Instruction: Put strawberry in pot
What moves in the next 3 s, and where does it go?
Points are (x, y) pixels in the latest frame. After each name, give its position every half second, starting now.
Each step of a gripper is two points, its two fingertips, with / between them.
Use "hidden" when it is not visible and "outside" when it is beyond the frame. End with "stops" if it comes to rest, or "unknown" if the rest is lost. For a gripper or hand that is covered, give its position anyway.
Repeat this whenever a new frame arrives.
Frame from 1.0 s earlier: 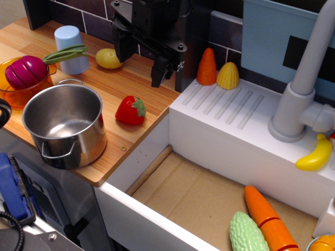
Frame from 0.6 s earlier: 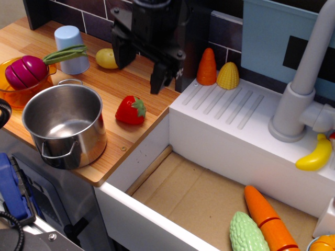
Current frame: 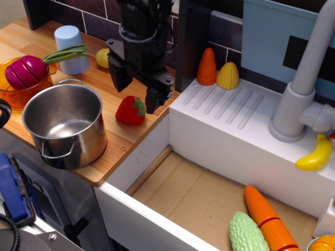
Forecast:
red toy strawberry: (131, 110) (131, 110) (129, 110) (128, 97) (119, 54) (83, 63) (69, 85)
black robot gripper: (119, 92)/(150, 113) (109, 107)/(139, 127) (115, 113)/(140, 130) (114, 100)/(139, 116) (105, 57)/(131, 75) (69, 66)/(99, 86) (52, 82)/(81, 102)

